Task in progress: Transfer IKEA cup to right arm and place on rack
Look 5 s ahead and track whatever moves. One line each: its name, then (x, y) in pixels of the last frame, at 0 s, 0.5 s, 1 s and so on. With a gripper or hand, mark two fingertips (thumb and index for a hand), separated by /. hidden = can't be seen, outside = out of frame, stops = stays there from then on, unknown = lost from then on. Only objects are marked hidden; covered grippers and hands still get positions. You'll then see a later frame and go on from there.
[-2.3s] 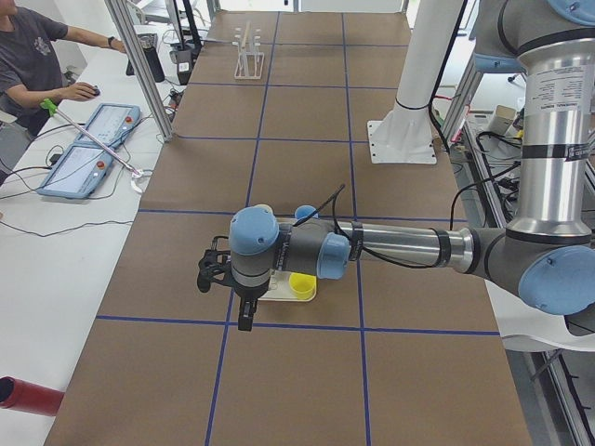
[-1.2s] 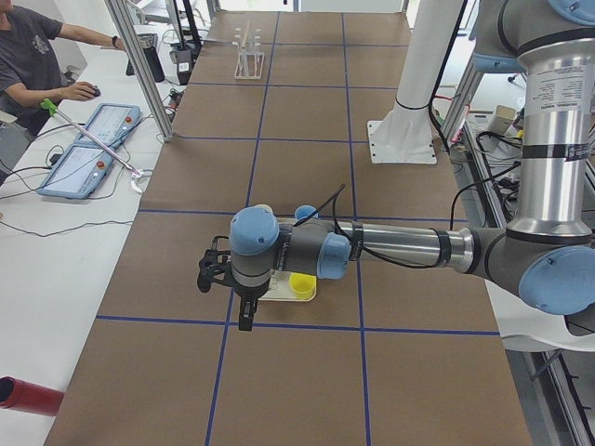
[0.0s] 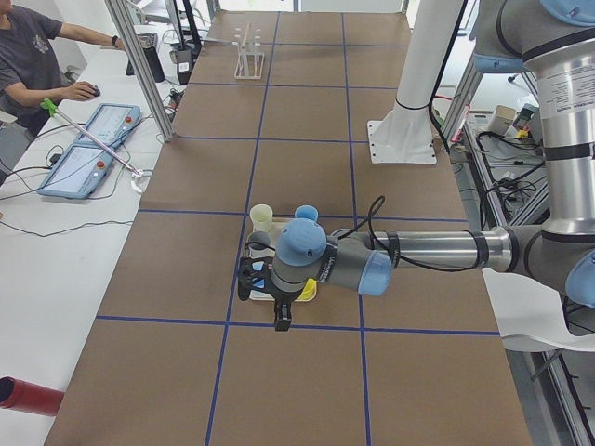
yellow cup: (302, 285) (302, 285) (302, 285) (302, 285) (302, 285) (302, 285) (302, 285) (300, 284) (299, 283) (288, 270) (277, 256)
hand on the right: (124, 50)/(130, 49) (123, 54)/(130, 54) (123, 58)/(130, 58) (123, 61)/(129, 62) (123, 61)/(129, 62) (123, 61)/(129, 62) (123, 61)/(129, 62) (122, 61)/(129, 62) (122, 61)/(128, 61) (87, 46)/(91, 43) (50, 29)/(51, 24)
robot's left gripper: (278, 322)/(279, 288) (299, 314)/(296, 282) (301, 311)/(298, 280) (294, 309)/(292, 279) (296, 308)/(295, 279) (298, 306)/(297, 280) (298, 306)/(298, 282) (300, 303)/(300, 285) (299, 295)/(299, 290) (300, 280)/(300, 280) (294, 281)/(294, 280)

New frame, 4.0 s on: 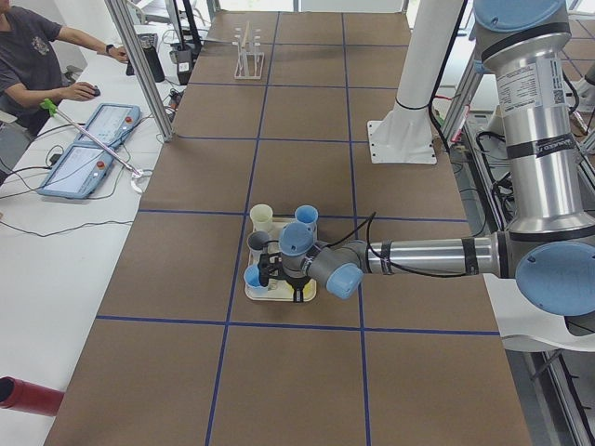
yellow cup: (299, 283) (288, 269) (276, 256) (265, 240) (258, 214) (251, 187) (245, 162) (244, 142) (243, 122) (258, 96) (266, 80)
hand on the left: (92, 87)/(97, 93) (92, 87)/(97, 93) (92, 87)/(97, 93) (92, 87)/(97, 93) (92, 87)/(97, 93) (92, 87)/(97, 93) (84, 91)/(89, 97) (53, 107)/(56, 113) (22, 123)/(22, 129) (32, 124)/(32, 131) (38, 120)/(39, 127)
hand on the right: (122, 61)/(128, 61) (85, 45)/(89, 42) (48, 28)/(49, 23) (18, 16)/(17, 9) (39, 37)/(39, 34) (60, 57)/(61, 58) (76, 72)/(78, 77) (77, 72)/(79, 76) stops
robot's left gripper: (299, 294)/(299, 290) (299, 280)/(299, 279) (293, 280)/(293, 280) (268, 248)/(268, 247) (254, 211)/(254, 210) (251, 188)/(251, 187) (249, 169)/(249, 168) (246, 149)/(246, 148) (249, 131)/(248, 130) (262, 109)/(262, 108) (274, 83)/(274, 82)
robot's right gripper: (285, 0)/outside (285, 0)/outside (284, 0)/outside outside outside outside outside outside stops

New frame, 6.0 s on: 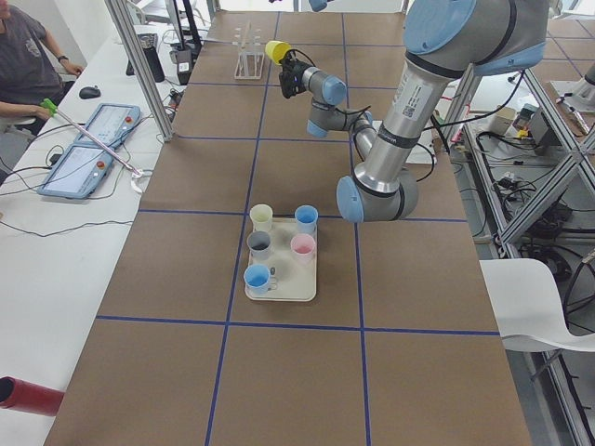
yellow cup: (277, 51) (281, 42) (285, 33) (286, 28) (279, 32) (271, 37) (264, 39) stops
hand on the right: (74, 73)/(82, 73) (44, 51)/(46, 48) (14, 29)/(11, 23) (3, 25)/(0, 19) (3, 30)/(0, 24) (6, 39)/(3, 32) (34, 61)/(36, 57) (62, 84)/(68, 82) (68, 89)/(74, 86) stops
robot's left gripper: (281, 62)/(281, 61) (284, 53)/(284, 52) (287, 43)/(287, 42) (288, 39)/(288, 38) (287, 39)/(287, 38) (272, 47)/(272, 47) (261, 56)/(261, 55) (260, 54)/(260, 54) (262, 53)/(262, 52) stops
robot's right gripper: outside/(269, 1) outside/(271, 8) outside/(271, 16) (269, 1)/(273, 22) (272, 6)/(275, 28) (270, 11)/(273, 33) (264, 14)/(268, 37) (263, 24)/(268, 47) stops

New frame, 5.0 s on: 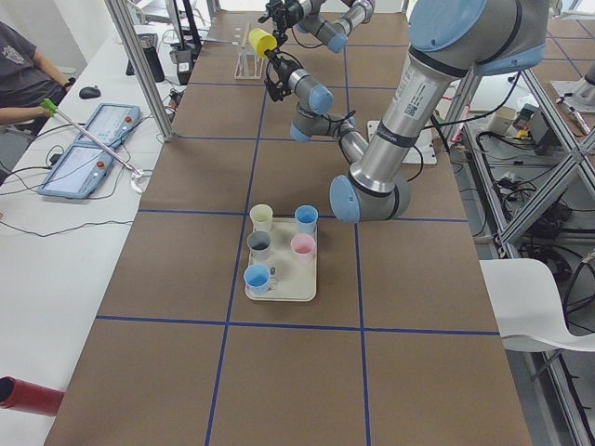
yellow cup: (262, 42) (264, 41) (265, 40) (266, 40) (267, 40) (267, 39) (267, 39) (267, 40) (261, 36) (256, 32) (248, 28)
robot's left gripper: (266, 52)/(266, 52) (268, 50)/(267, 49) (269, 50)/(269, 50) (269, 50)/(269, 49) (270, 50)/(270, 50) (271, 50)/(270, 49) (271, 49)/(271, 49) (272, 52)/(271, 48) (276, 61)/(269, 43) (275, 63)/(268, 42) (272, 70)/(267, 48)
robot's right gripper: (259, 23)/(264, 46) (259, 25)/(264, 48) (258, 24)/(263, 47) (257, 25)/(262, 48) (256, 27)/(262, 49) (256, 26)/(262, 49) (257, 27)/(262, 49) (256, 33)/(260, 49) (257, 32)/(260, 48) (251, 24)/(253, 40) (237, 19)/(239, 31)

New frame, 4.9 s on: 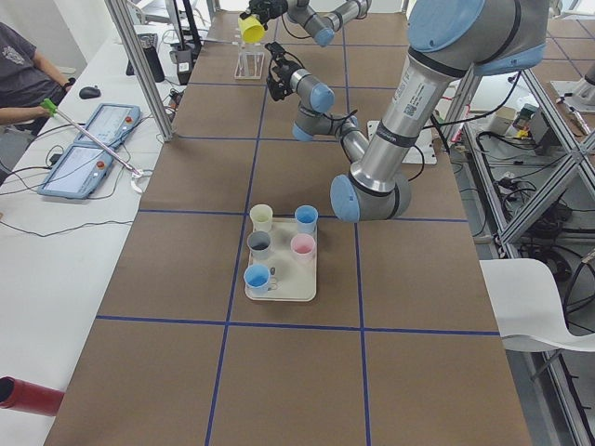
yellow cup: (251, 29) (239, 24) (227, 18) (222, 13) (228, 6) (235, 0) (234, 4) (233, 9) (232, 13) (232, 17) (233, 18)
robot's left gripper: (273, 68)/(267, 46) (267, 70)/(267, 45) (263, 65)/(263, 37) (242, 78)/(243, 51) (231, 103)/(233, 78) (231, 112)/(232, 87) (230, 114)/(232, 90) stops
robot's right gripper: (239, 19)/(241, 32) (228, 22)/(230, 29) (216, 14)/(220, 15) (212, 10)/(217, 7) outside outside (225, 0)/outside (225, 7)/outside (224, 13)/(229, 5) (224, 17)/(229, 9) (224, 19)/(229, 11)

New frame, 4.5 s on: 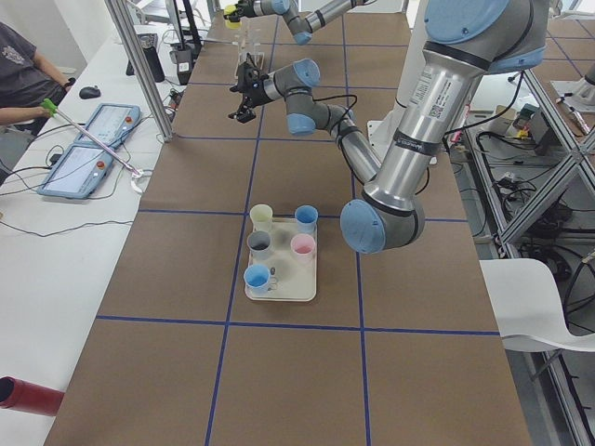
yellow cup: (232, 17) (232, 18) (233, 20) (235, 23) (237, 32) (238, 38) stops
robot's left gripper: (230, 116)/(231, 92) (230, 116)/(231, 92) (230, 116)/(231, 92) (230, 116)/(231, 92) (230, 116)/(231, 92) (230, 116)/(231, 92) (226, 115)/(227, 90) (214, 124)/(216, 99) (207, 155)/(210, 129) (224, 209)/(226, 183) (260, 257)/(259, 230)
robot's right gripper: (224, 17)/(229, 9) (224, 19)/(229, 11) (225, 21)/(230, 12) (226, 22)/(231, 14) (227, 24)/(233, 14) (228, 24)/(234, 13) (226, 21)/(232, 9) (227, 9)/outside outside outside outside

